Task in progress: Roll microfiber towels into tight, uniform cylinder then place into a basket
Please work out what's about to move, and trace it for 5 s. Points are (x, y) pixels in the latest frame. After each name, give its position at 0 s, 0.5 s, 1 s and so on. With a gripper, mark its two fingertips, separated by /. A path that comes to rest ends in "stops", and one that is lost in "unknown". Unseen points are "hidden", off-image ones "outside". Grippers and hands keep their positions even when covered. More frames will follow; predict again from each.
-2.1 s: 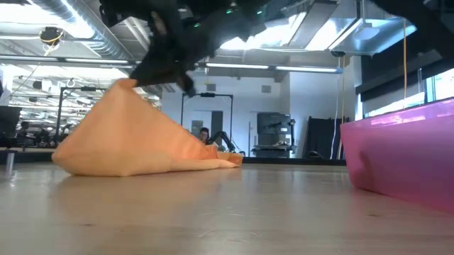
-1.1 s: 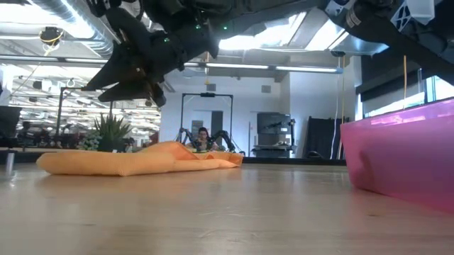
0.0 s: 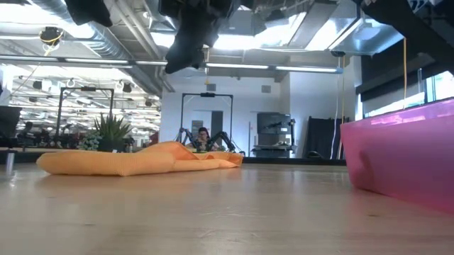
orange microfiber towel: (139, 161) (139, 161) (139, 161) (139, 161) (139, 161) (152, 161) (155, 149) (156, 143) (156, 139) (164, 141) (171, 143)
robot's left gripper: (109, 24)/(107, 18) (104, 29)/(102, 23) (104, 29)/(102, 22) (104, 29)/(102, 22) (105, 29)/(102, 23) (99, 37)/(96, 32) (85, 77)/(85, 73) (102, 84)/(108, 78) (93, 123)/(103, 121) (101, 153)/(110, 153) (110, 155)/(117, 154)
robot's right gripper: (168, 58)/(166, 70) (157, 121)/(155, 127) (160, 141)/(159, 145) (155, 153)/(156, 156) (158, 157)/(158, 158) (190, 161)/(190, 161) (170, 114)/(170, 114) (170, 95)/(170, 95) (174, 88)/(174, 88) (186, 96)/(186, 96) (203, 98)/(203, 98)

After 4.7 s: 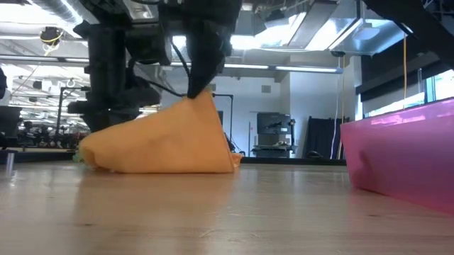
orange microfiber towel: (168, 142) (173, 143) (177, 143) (179, 143) (179, 143) (177, 143) (177, 144) (190, 132) (197, 115) (201, 94) (207, 84)
robot's left gripper: (110, 154)/(119, 154) (112, 154)/(117, 154) (102, 141)/(103, 140) (107, 134)/(106, 131) (112, 158)/(112, 155) (106, 173)/(106, 173) (98, 168)/(98, 168) (113, 126)/(113, 126) (133, 79)/(133, 79) (144, 22)/(144, 22) outside
robot's right gripper: (192, 96)/(192, 96) (204, 98)/(204, 98) (205, 99)/(205, 99) (205, 99)/(205, 99) (203, 99)/(203, 99) (202, 99)/(202, 99) (204, 100)/(204, 100) (210, 81)/(210, 81) (228, 61)/(228, 61) (241, 34)/(241, 34) (254, 16)/(254, 16)

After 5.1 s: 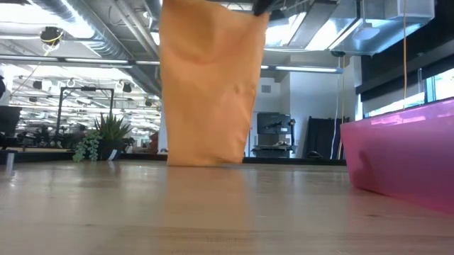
orange microfiber towel: (209, 82) (207, 86) (211, 89) (220, 92) (228, 95) (217, 105) (201, 121) (189, 134) (188, 146) (195, 152) (200, 154)
robot's left gripper: outside outside (166, 10)/(166, 10) (179, 23)/(179, 23) (175, 26)/(175, 26) (156, 35)/(156, 35) (119, 55)/(119, 55) (105, 76)/(105, 76) (122, 102)/(122, 102) (147, 121)/(147, 121) (155, 122)/(155, 122)
robot's right gripper: (256, 14)/(256, 14) (258, 13)/(258, 13) (259, 18)/(259, 18) (260, 23)/(260, 23) (260, 16)/(260, 16) (264, 36)/(264, 36) (265, 75)/(265, 75) (273, 112)/(273, 112) (274, 138)/(274, 138) (265, 135)/(265, 135) (262, 135)/(262, 135)

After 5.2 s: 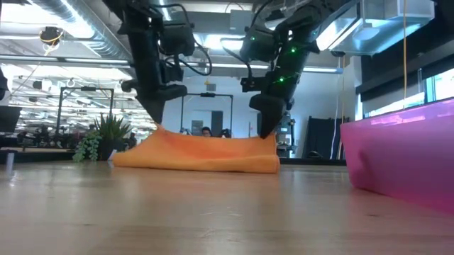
orange microfiber towel: (201, 154) (200, 157) (198, 160) (196, 162) (197, 162) (198, 163) (198, 163) (191, 164) stops
robot's left gripper: (160, 122)/(160, 122) (167, 121)/(167, 121) (168, 121)/(168, 121) (167, 123)/(168, 123) (166, 131)/(169, 131) (138, 164)/(140, 164) (127, 170)/(129, 170) (120, 171)/(122, 170) (141, 132)/(144, 131) (127, 144)/(130, 143) (112, 165)/(115, 165)
robot's right gripper: (262, 136)/(262, 136) (261, 136)/(262, 136) (260, 137)/(263, 135) (259, 137)/(263, 135) (250, 133)/(254, 136) (238, 143)/(242, 146) (244, 166)/(249, 167) (243, 163)/(248, 163) (237, 123)/(242, 124) (254, 141)/(258, 142) (250, 160)/(256, 161)

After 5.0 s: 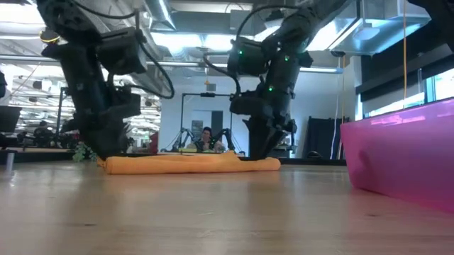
orange microfiber towel: (189, 164) (185, 165) (181, 166) (181, 166) (180, 166) (175, 166) (172, 166) stops
robot's left gripper: (113, 164)/(116, 164) (117, 167)/(120, 166) (128, 155)/(131, 153) (136, 146)/(139, 145) (108, 165)/(111, 165) (103, 168)/(106, 167) (104, 165)/(107, 163) (115, 121)/(117, 117) (116, 80)/(116, 75) (110, 68)/(109, 64) (107, 68)/(105, 64)
robot's right gripper: (252, 160)/(257, 160) (248, 164)/(254, 164) (246, 149)/(251, 149) (241, 119)/(248, 121) (240, 151)/(247, 154) (241, 162)/(247, 164) (235, 151)/(242, 153) (218, 97)/(219, 99) (222, 85)/(218, 87) (220, 74)/(216, 79) (216, 68)/(213, 73)

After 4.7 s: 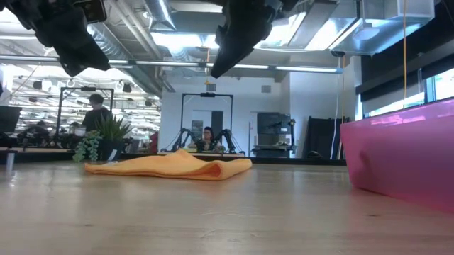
orange microfiber towel: (172, 166) (172, 166) (172, 166) (172, 166) (172, 166) (172, 166) (180, 156) (178, 151) (186, 155) (194, 159) (199, 161)
robot's right gripper: (217, 70)/(214, 75) (206, 62)/(204, 67) (216, 93)/(205, 97) (214, 142)/(204, 140) (213, 164)/(205, 162) (216, 178)/(213, 175) (205, 142)/(205, 142) (199, 124)/(199, 124) (229, 137)/(230, 137) (231, 139)/(234, 139) (227, 132)/(243, 136)

